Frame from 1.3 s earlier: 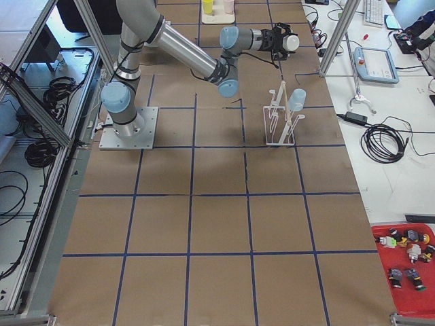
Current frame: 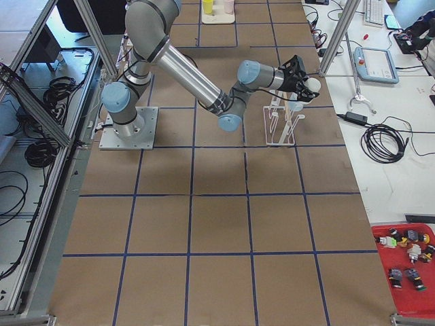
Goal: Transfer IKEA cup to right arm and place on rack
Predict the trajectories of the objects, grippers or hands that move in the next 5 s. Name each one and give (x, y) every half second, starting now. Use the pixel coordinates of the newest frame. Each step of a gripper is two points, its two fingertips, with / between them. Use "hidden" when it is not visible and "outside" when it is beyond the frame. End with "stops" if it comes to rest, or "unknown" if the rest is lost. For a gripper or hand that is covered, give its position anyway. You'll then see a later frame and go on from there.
white cup: (311, 86) (311, 93) (310, 100) (310, 106) (309, 108) (307, 111) (302, 117) (298, 123) stops
robot's right gripper: (315, 82)/(319, 94) (319, 97)/(324, 109) (315, 101)/(320, 112) (310, 103)/(316, 115) (310, 106)/(316, 117) (309, 107)/(315, 119) (307, 104)/(314, 121) (311, 94)/(318, 111) (311, 67)/(319, 83) (292, 54)/(298, 71) (267, 49)/(271, 65)

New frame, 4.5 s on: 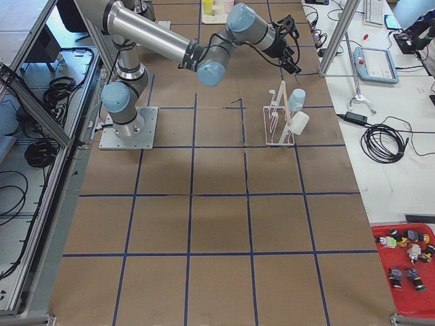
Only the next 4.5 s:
robot's right gripper: (294, 55)/(300, 71) (270, 50)/(274, 65) (247, 46)/(247, 61) (240, 44)/(237, 57) (235, 42)/(235, 55) (231, 42)/(232, 55) (230, 40)/(231, 53) stops

